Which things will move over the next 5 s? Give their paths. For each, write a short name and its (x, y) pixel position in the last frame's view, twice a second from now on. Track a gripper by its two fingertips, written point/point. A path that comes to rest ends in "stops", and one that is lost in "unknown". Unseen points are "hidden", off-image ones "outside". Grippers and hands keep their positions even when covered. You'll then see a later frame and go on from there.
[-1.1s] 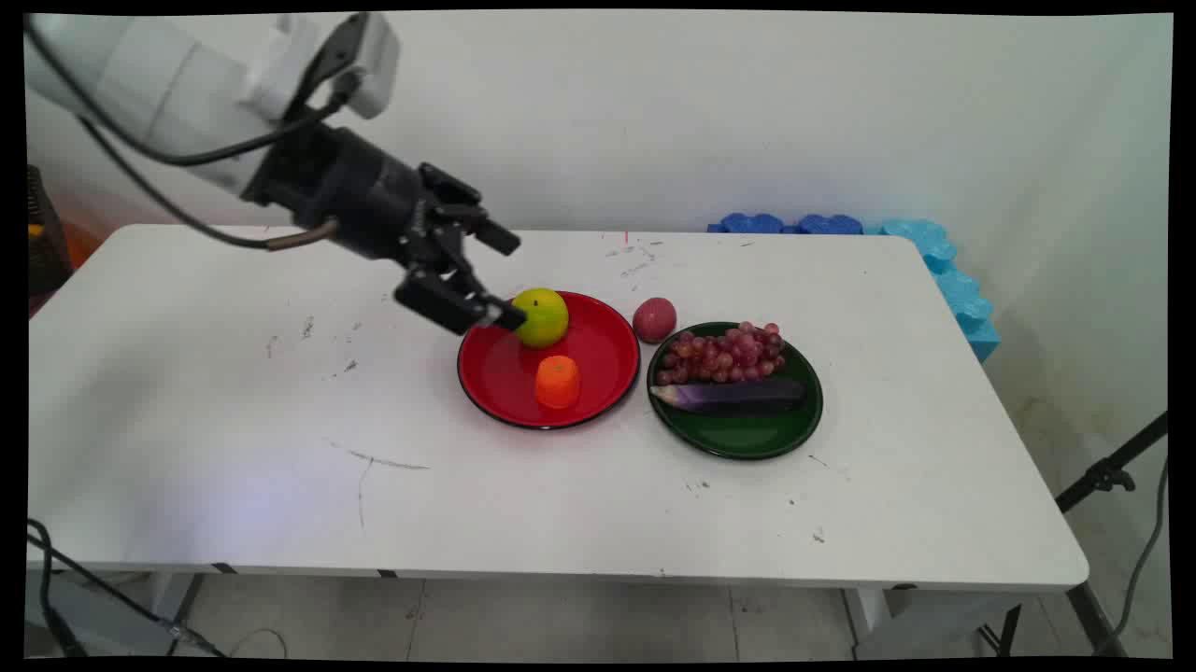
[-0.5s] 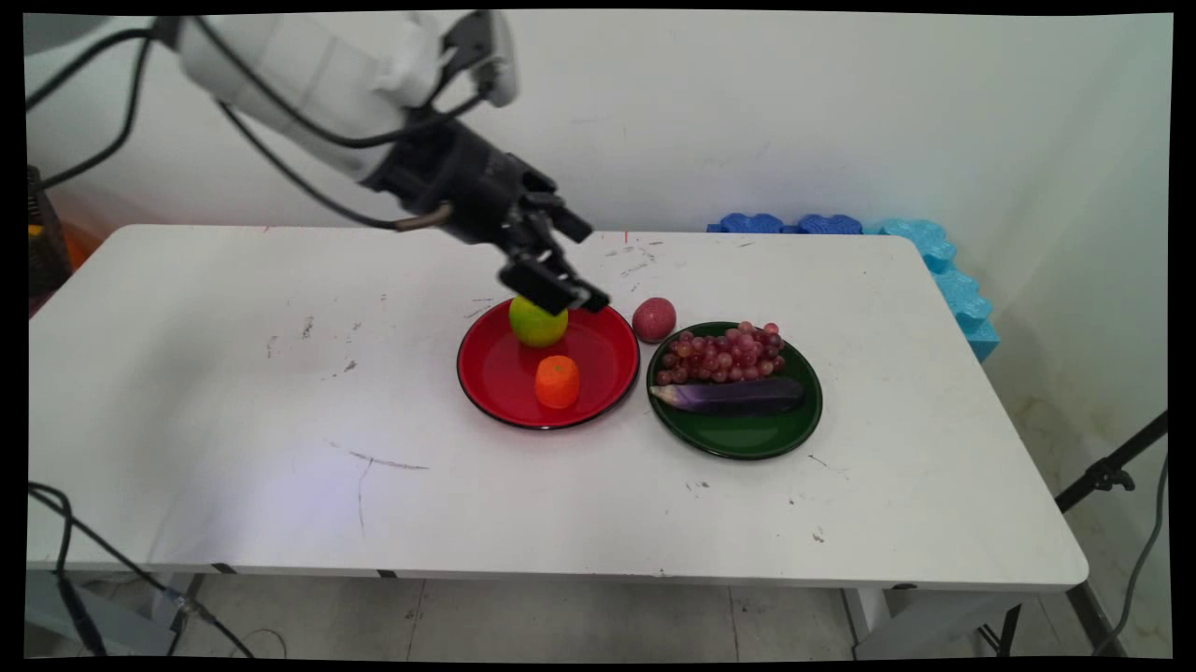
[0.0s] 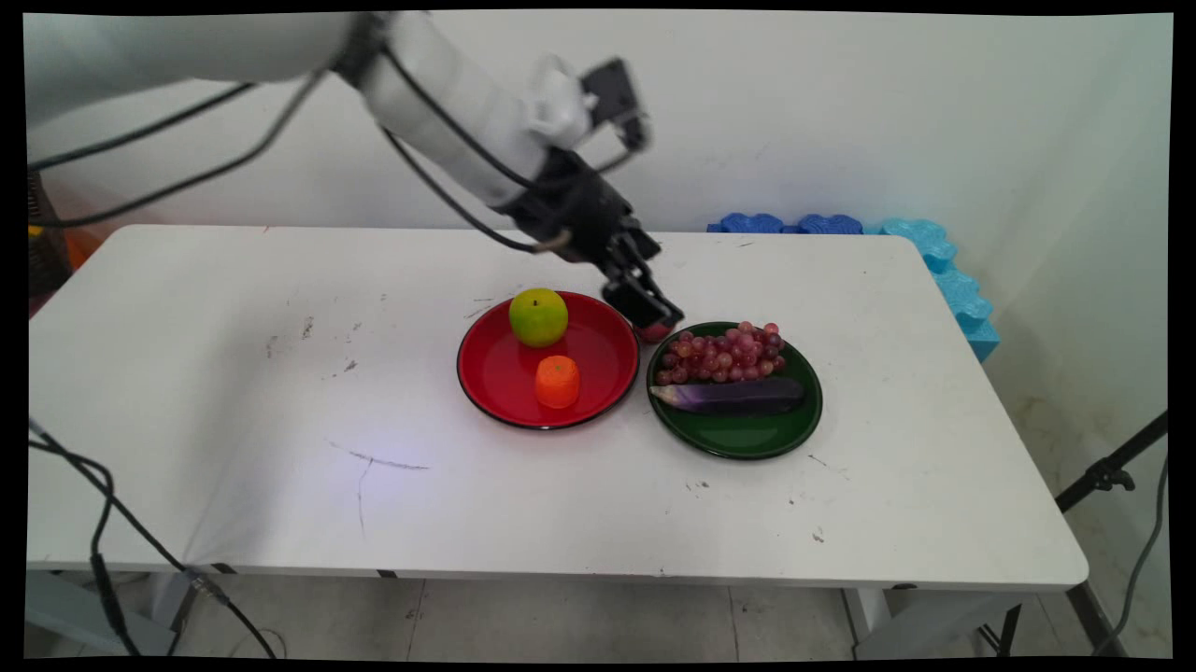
purple eggplant: (731, 396) (731, 396) (731, 396) (731, 396) (741, 404) (754, 391) (753, 371) (703, 391) (657, 439) (634, 479) (628, 496)
black robot gripper: (675, 319)/(656, 250) (707, 371)/(692, 306) (720, 418)/(708, 355) (733, 442)/(722, 379) (736, 429)/(730, 387) (747, 414)/(739, 376) (738, 396)/(731, 357) (683, 420)/(677, 377) (639, 468)/(633, 422) (623, 510)/(616, 463) (620, 528)/(612, 482)

